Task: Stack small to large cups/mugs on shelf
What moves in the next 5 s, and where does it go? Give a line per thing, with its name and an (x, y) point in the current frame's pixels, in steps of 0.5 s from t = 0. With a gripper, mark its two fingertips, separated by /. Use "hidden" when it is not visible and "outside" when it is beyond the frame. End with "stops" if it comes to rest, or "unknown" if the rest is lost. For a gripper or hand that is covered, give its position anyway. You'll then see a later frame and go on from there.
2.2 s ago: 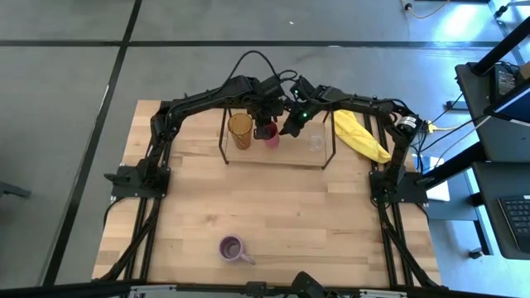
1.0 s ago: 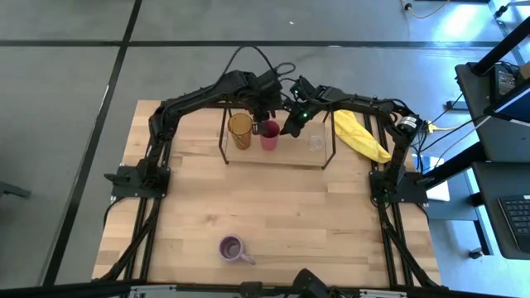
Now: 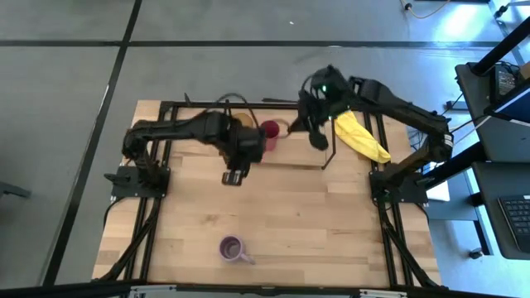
lavender mug: (234, 250) (234, 250) (234, 250) (235, 248) (237, 244) (258, 226) (278, 214) stops
robot's left gripper: (245, 161)/(245, 165) (225, 188)/(227, 192) (211, 231)/(213, 233) (222, 267)/(225, 269) (220, 252)/(223, 254) (249, 229)/(251, 231) (269, 221)/(271, 224) (258, 231)/(260, 234) (256, 223)/(258, 226) stops
robot's right gripper: (288, 129)/(288, 128) (290, 156)/(290, 154) (282, 182)/(282, 181) (282, 198)/(282, 196) (284, 210)/(284, 209) (284, 207)/(284, 205) (288, 205)/(289, 203) (300, 207)/(300, 205) (288, 202)/(291, 193) (282, 196)/(286, 189) (281, 203)/(284, 195)

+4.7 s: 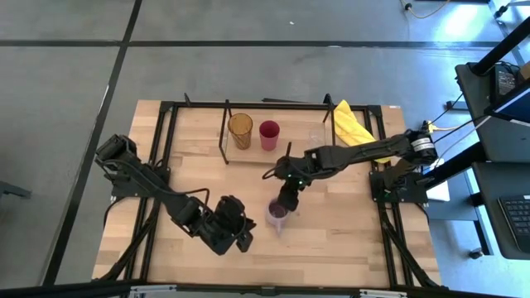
lavender mug: (277, 214) (277, 214) (279, 211) (281, 210) (288, 186) (293, 156) (293, 142) (294, 139) stops
robot's right gripper: (280, 196)/(284, 188) (281, 204)/(284, 196) (284, 199)/(285, 195) (286, 196)/(287, 194) (289, 174)/(290, 171) (298, 141)/(299, 139) (296, 127)/(297, 125) (296, 124)/(297, 122) (297, 125)/(298, 124) (296, 127)/(298, 124) (300, 125)/(302, 120)

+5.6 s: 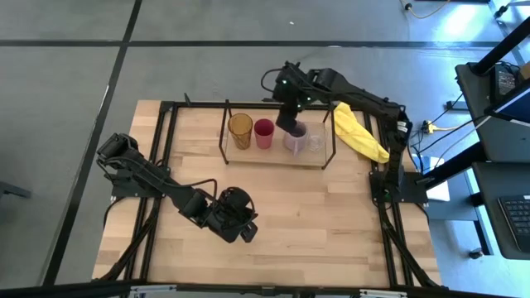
robot's right gripper: (281, 114)/(283, 109) (270, 124)/(272, 120) (268, 123)/(270, 119) (268, 123)/(270, 118) (268, 125)/(270, 121) stops

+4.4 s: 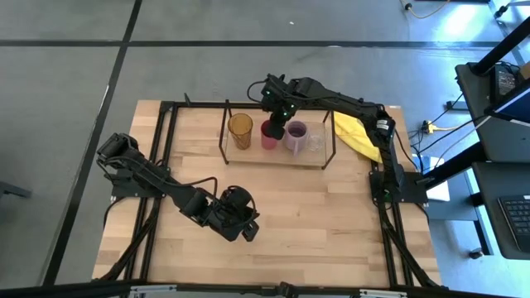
robot's left gripper: (257, 211)/(259, 213) (257, 211)/(259, 213) (268, 202)/(269, 205) (219, 132)/(217, 136) (212, 174)/(208, 178) (202, 175)/(200, 178) (215, 185)/(214, 188) (217, 176)/(217, 179) stops
robot's right gripper: (272, 123)/(273, 122) (271, 124)/(273, 122) (275, 114)/(276, 111) (356, 118)/(355, 114) (348, 179)/(344, 174) (371, 163)/(369, 158) (346, 176)/(344, 172) (337, 179)/(336, 175) stops

